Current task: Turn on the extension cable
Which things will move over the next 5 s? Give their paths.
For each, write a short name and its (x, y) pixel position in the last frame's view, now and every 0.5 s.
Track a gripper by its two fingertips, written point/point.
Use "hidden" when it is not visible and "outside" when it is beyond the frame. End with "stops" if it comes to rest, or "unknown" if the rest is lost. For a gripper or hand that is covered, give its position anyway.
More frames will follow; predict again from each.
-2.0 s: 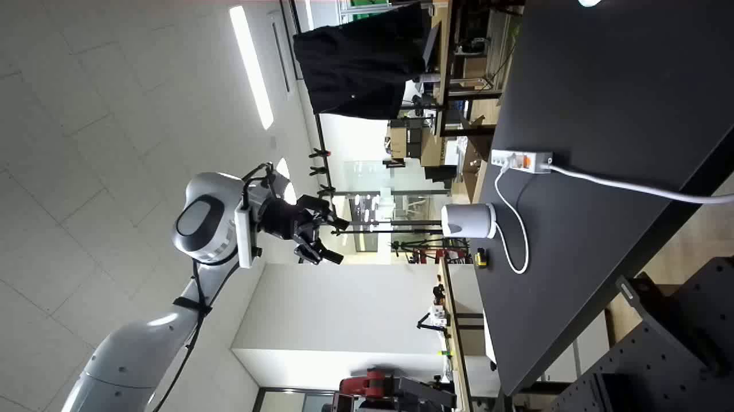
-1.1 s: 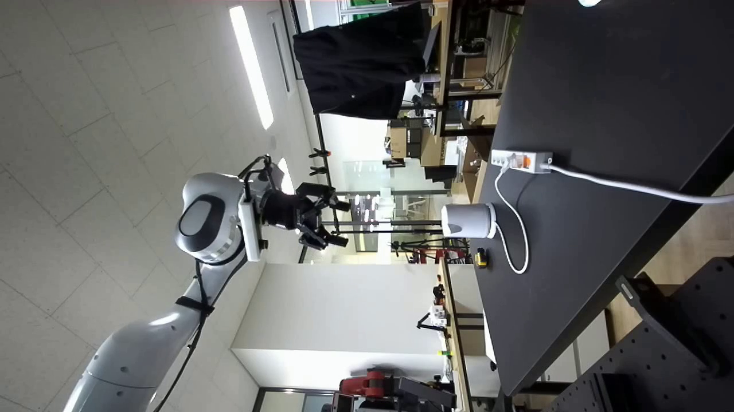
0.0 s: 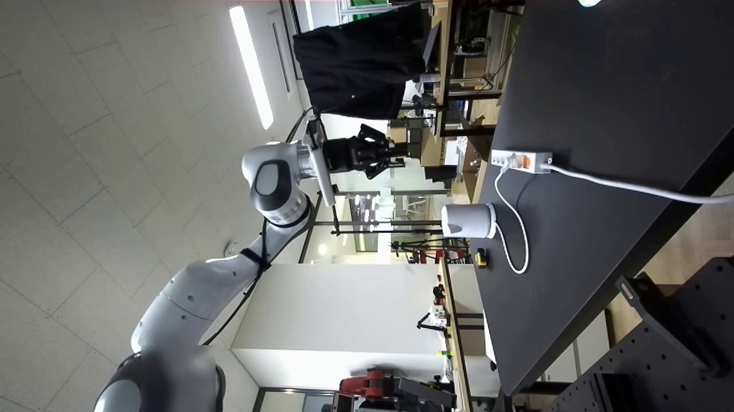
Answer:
gripper: (407, 144)/(407, 150) (410, 144)/(410, 144) (410, 144)/(410, 144) (415, 154)/(415, 154) (441, 158)/(441, 158) (486, 163)/(486, 163) (509, 163)/(509, 163) (513, 159)/(513, 160) stops

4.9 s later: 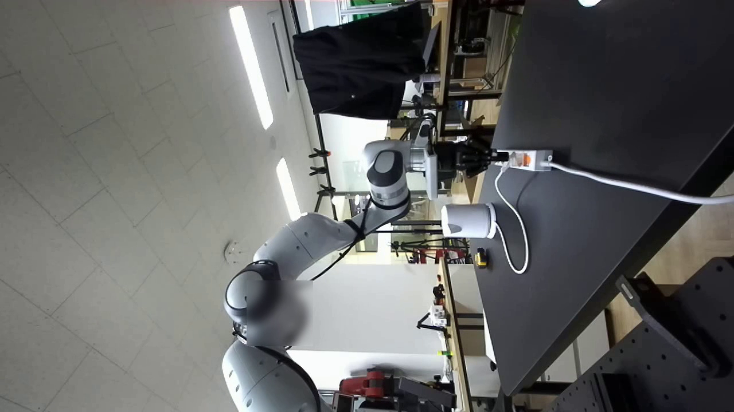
gripper: (509, 156)/(509, 156) (516, 158)/(516, 159) (521, 157)/(521, 157) (522, 158)/(522, 159) (527, 156)/(527, 156) (527, 155)/(527, 156) (529, 151)/(529, 151) (529, 151)/(529, 151) (529, 151)/(529, 151) (529, 151)/(529, 151) (522, 147)/(522, 147)

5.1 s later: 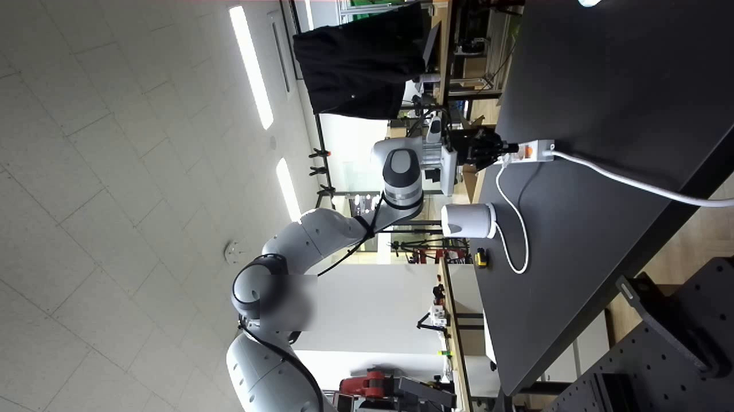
gripper: (519, 147)/(519, 147) (522, 150)/(522, 150) (529, 153)/(529, 154) (531, 154)/(531, 154) (530, 149)/(530, 150) (530, 148)/(530, 148) (531, 145)/(531, 145) (532, 144)/(532, 145) (530, 140)/(530, 140) (501, 128)/(501, 128) (490, 126)/(488, 134)

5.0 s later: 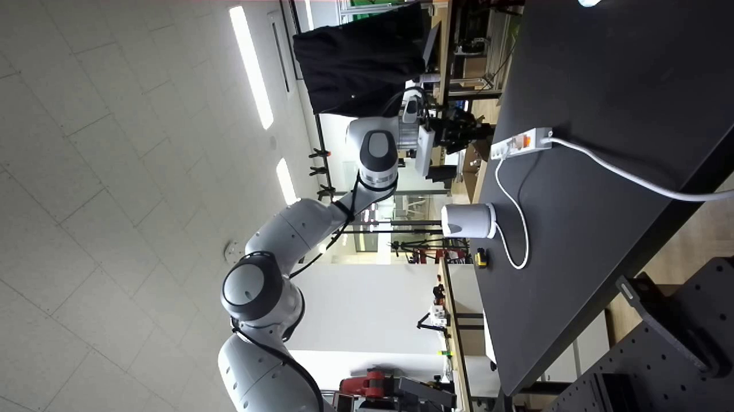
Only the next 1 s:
gripper: (490, 126)/(488, 134) (490, 120)/(483, 143) (475, 117)/(469, 146)

